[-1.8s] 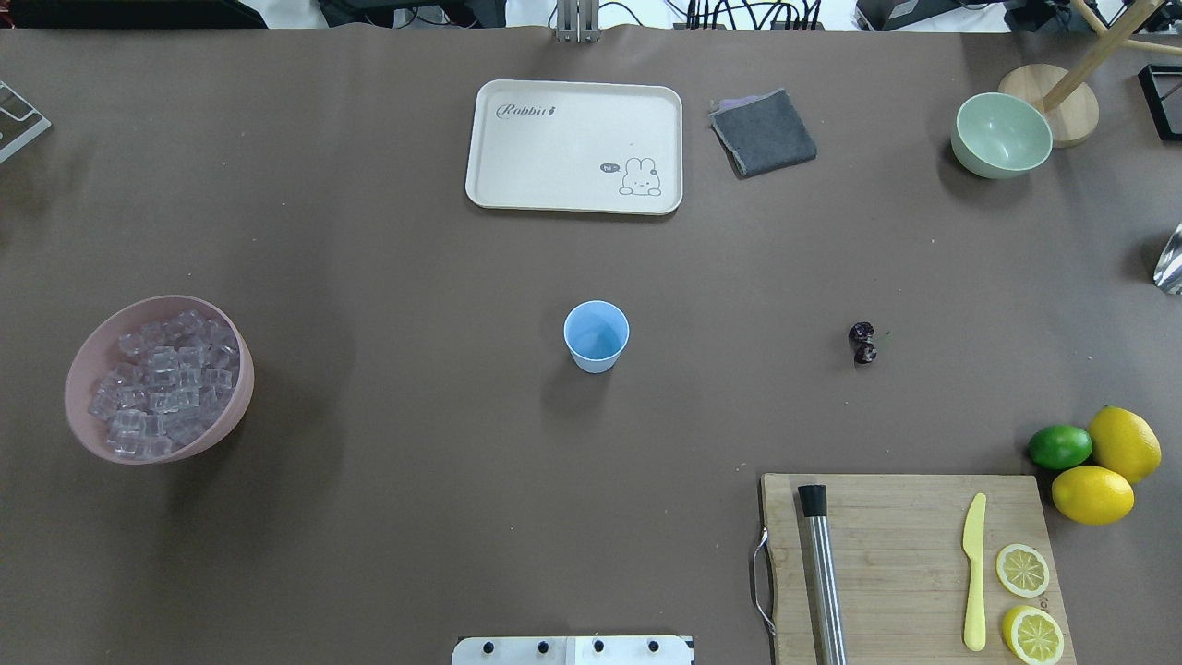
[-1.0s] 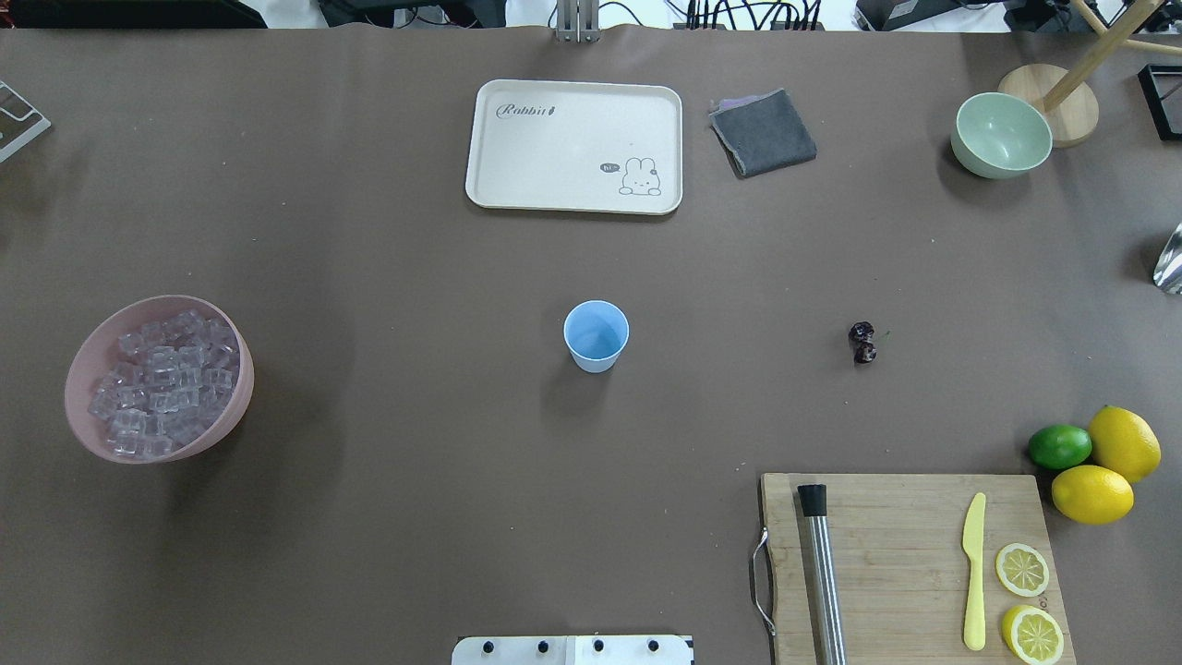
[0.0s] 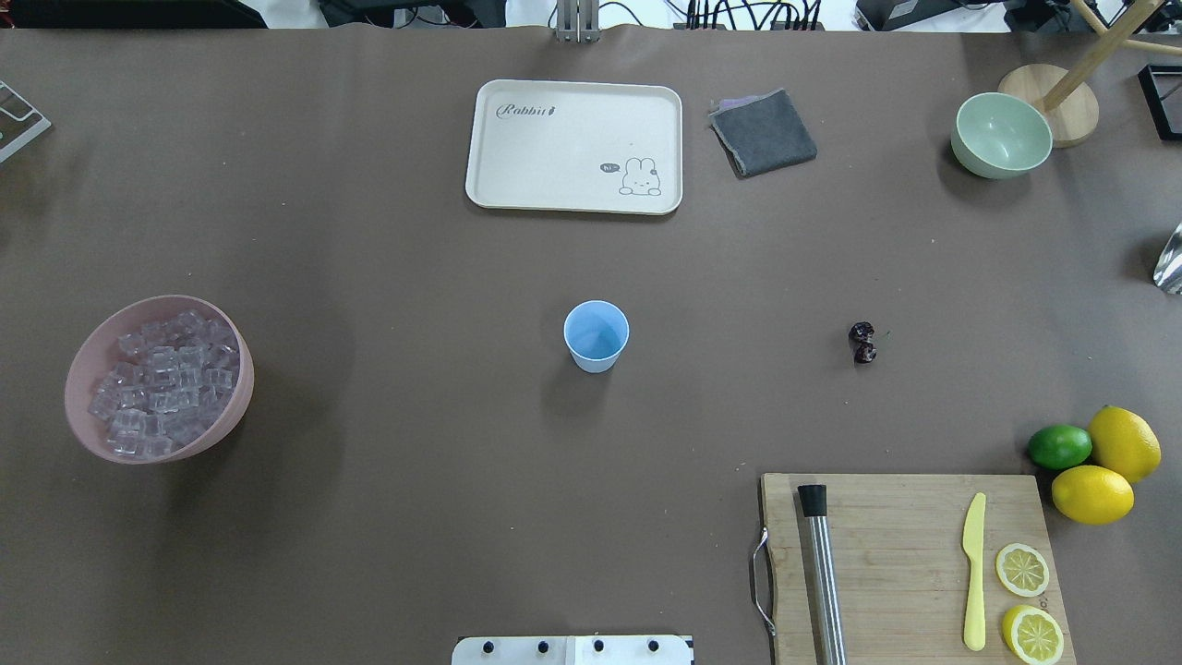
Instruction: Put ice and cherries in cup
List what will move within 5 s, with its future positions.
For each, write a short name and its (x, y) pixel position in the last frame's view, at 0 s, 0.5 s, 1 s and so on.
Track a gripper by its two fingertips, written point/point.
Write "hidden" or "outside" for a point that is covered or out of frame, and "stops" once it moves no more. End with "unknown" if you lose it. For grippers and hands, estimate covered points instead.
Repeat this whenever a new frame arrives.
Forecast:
robot's left gripper: outside outside outside outside outside outside outside outside outside outside outside/(37, 224)

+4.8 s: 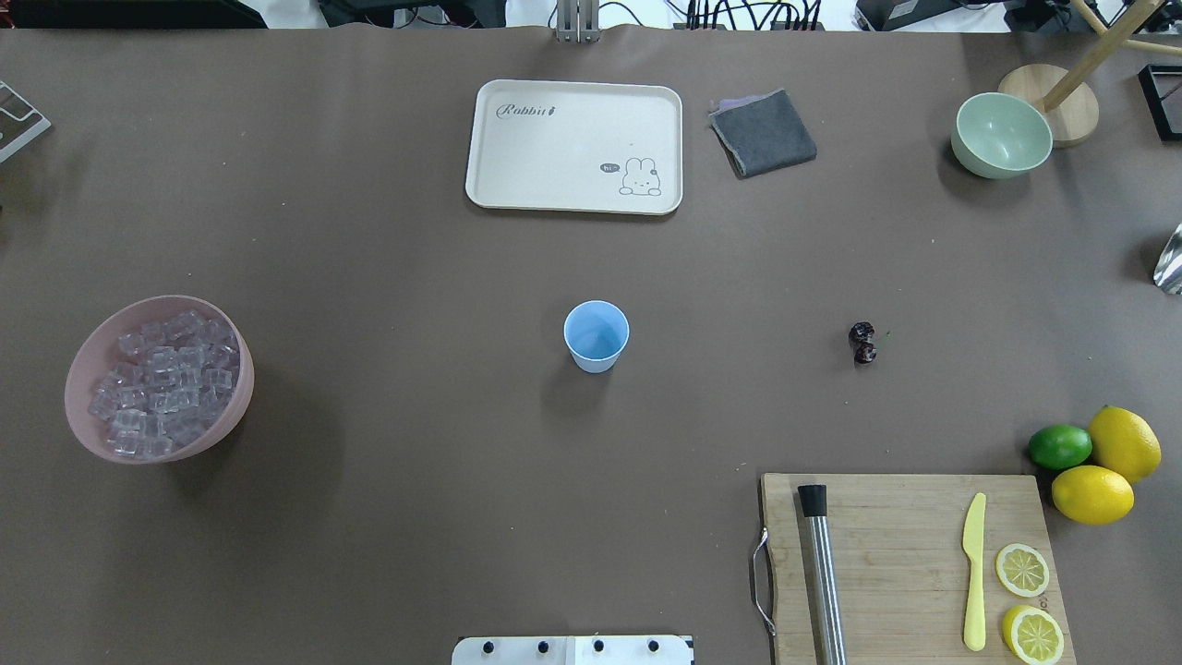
robot's left gripper: outside (38, 235)/(107, 250) (93, 285)/(161, 297) (119, 311)/(187, 327) (128, 327)/(194, 343) (127, 332)/(193, 349) (129, 335)/(193, 351) (137, 338)/(194, 353) (138, 341)/(193, 355) (141, 345)/(196, 360) (141, 351)/(195, 366)

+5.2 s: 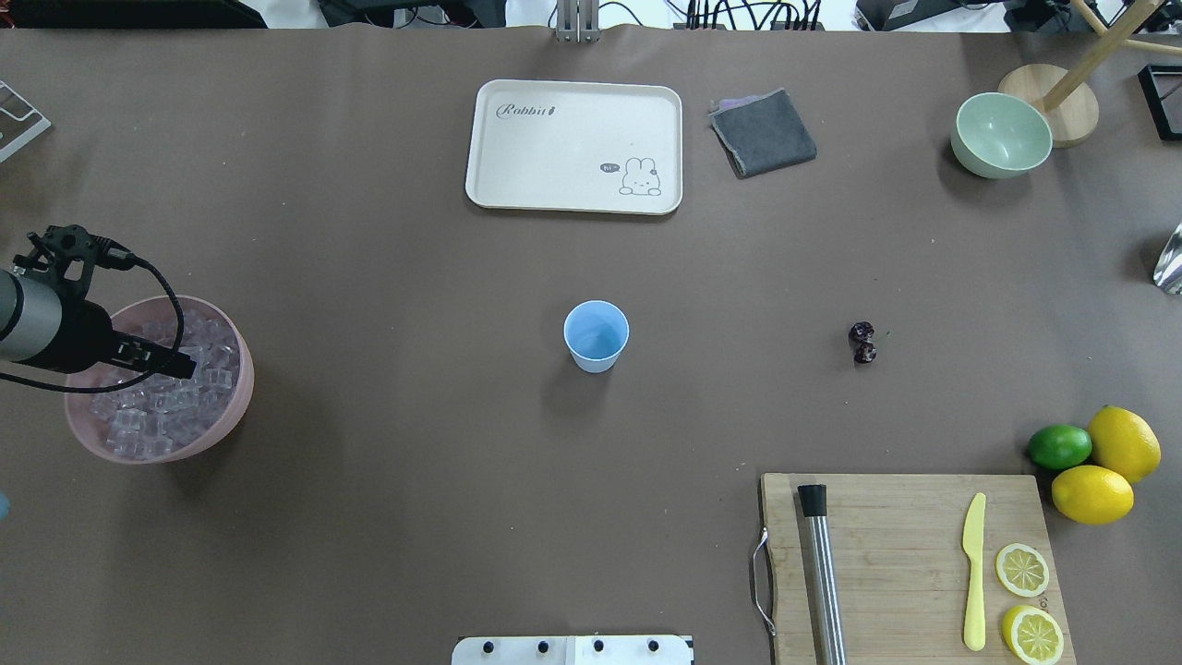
clear ice cube: (179, 368) (179, 368) (179, 368) (176, 362) (143, 357) (250, 272) (411, 265) (542, 286) (589, 306) (591, 321) (592, 336)
robot's left gripper: (138, 354)/(192, 369) (156, 360)/(185, 368) (164, 360)/(182, 365) (144, 360)/(162, 366) (129, 337)/(148, 342) (233, 262)/(251, 266) (405, 253)/(423, 255) (537, 295)/(556, 298) (576, 298)/(595, 300) (584, 303)/(605, 305) (563, 311)/(630, 320)

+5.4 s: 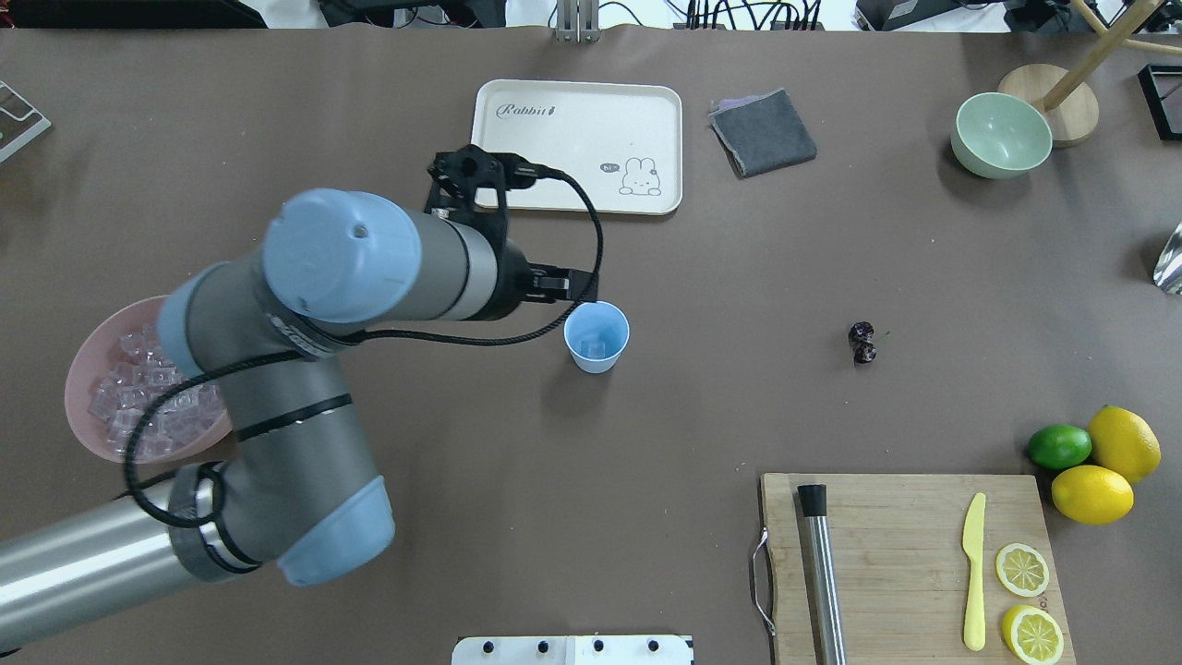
robot's left gripper: (508, 283)/(583, 290) (328, 235)/(402, 249) (212, 251)/(286, 267) (117, 315)/(192, 339) (57, 369)/(134, 389) (91, 399)/(166, 416) (100, 402)/(172, 420) (106, 399)/(177, 419) (106, 400)/(173, 422) stops

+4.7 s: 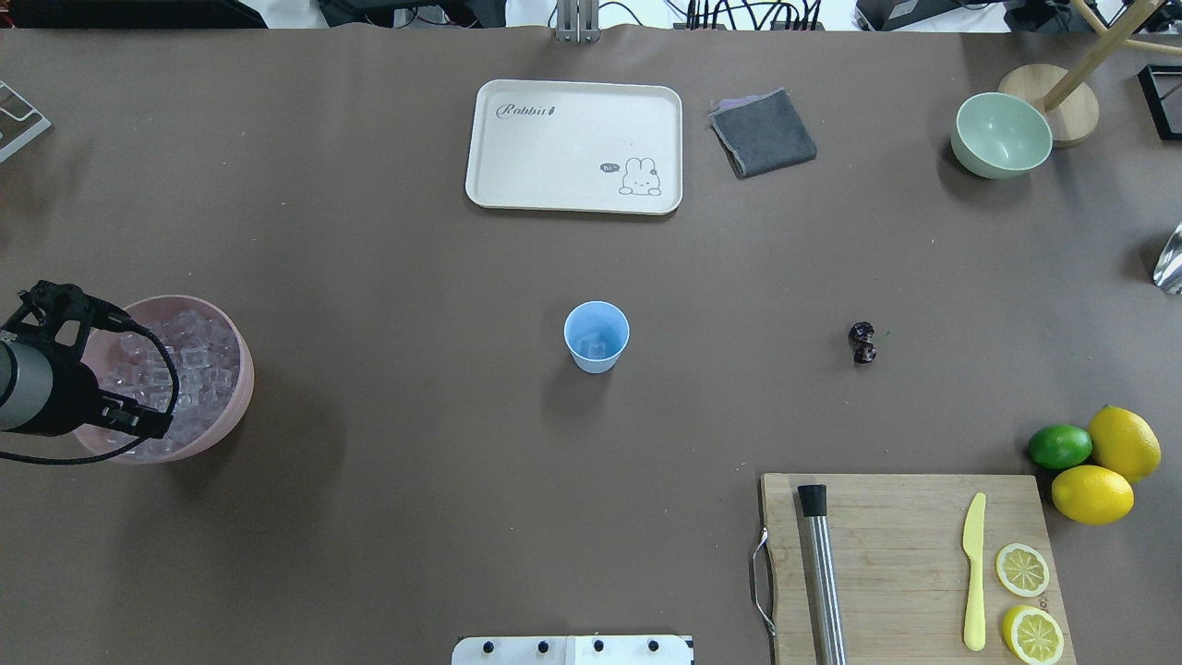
clear ice cube: (157, 427) (157, 427) (157, 427) (157, 427) (153, 425) (150, 422) (146, 392) (213, 315) (403, 276) (536, 292) (591, 312)
robot's left gripper: (112, 402)/(167, 422) (113, 404)/(166, 422) (114, 404)/(166, 422) (122, 409)/(160, 422) (123, 410)/(155, 421) (131, 407)/(149, 413) (122, 384)/(139, 389) (195, 298)/(212, 304) (406, 248)/(423, 250) (564, 298)/(583, 300) (586, 309)/(604, 312)

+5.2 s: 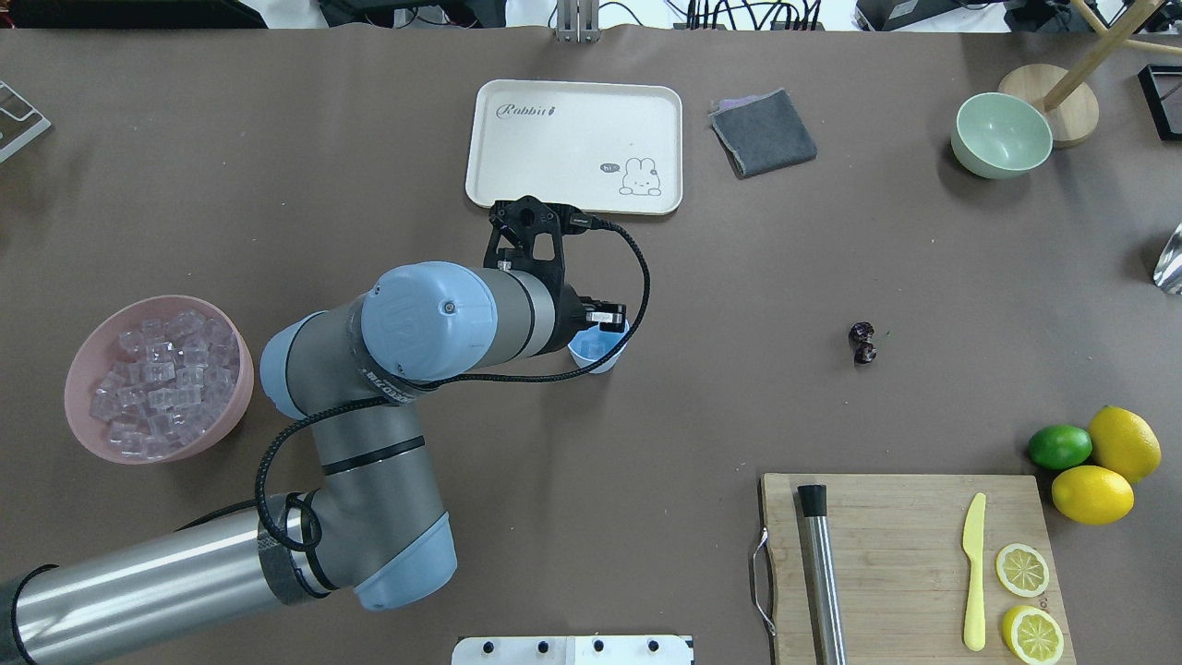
clear ice cube: (617, 321) (615, 323) (597, 340) stops
robot's left gripper: (586, 307)/(603, 309) (586, 306)/(603, 308) (556, 300)/(622, 308) (431, 263)/(507, 279) (202, 260)/(281, 278) (75, 311)/(161, 318) (160, 327)/(237, 336) (176, 326)/(249, 343) (131, 336)/(201, 360) stops

